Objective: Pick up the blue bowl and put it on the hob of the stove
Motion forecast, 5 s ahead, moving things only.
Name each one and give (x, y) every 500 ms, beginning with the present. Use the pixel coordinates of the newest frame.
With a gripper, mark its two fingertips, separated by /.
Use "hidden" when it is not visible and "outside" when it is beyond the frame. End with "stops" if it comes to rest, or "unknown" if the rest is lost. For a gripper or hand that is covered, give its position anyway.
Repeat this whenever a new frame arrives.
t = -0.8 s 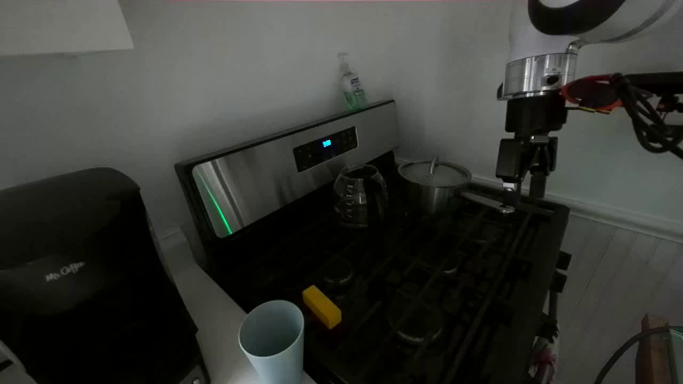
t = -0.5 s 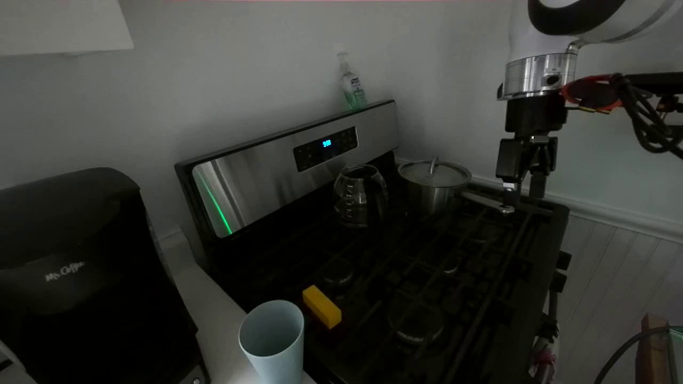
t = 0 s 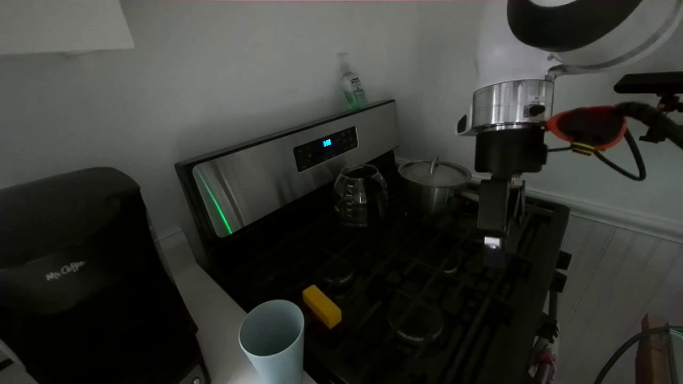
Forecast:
blue bowl: hidden hidden hidden hidden hidden hidden hidden hidden (386, 383) (485, 331) (490, 275)
gripper: (510, 248)/(495, 262) (496, 294)/(491, 319) (459, 326)/(440, 370) (419, 351)/outside (354, 371)/outside outside outside outside (410, 378)/(408, 381) (515, 286)/(513, 288) (554, 254)/(552, 255)

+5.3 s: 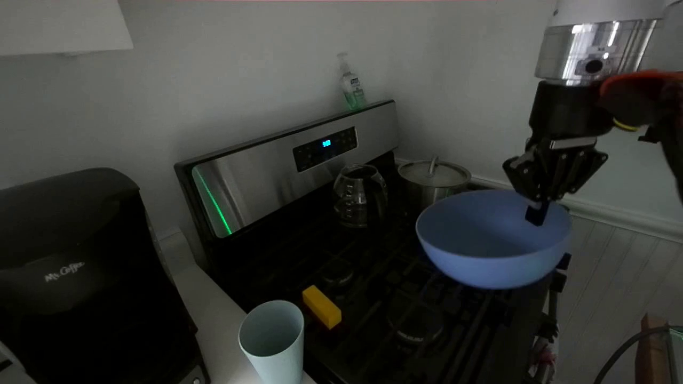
blue bowl: (493, 238) (549, 150) (559, 130) (574, 149) (589, 168) (586, 178) (572, 182) (555, 186) (534, 190) (522, 192) (520, 192)
gripper: (538, 219)/(535, 220) (602, 149)/(599, 149) (607, 138)/(603, 137) (609, 145)/(606, 144) (645, 177)/(643, 176) (623, 195)/(620, 194) (607, 200)/(605, 198) (585, 204)/(583, 202) (556, 207)/(554, 206) (548, 209)/(545, 207) (552, 209)/(533, 196)

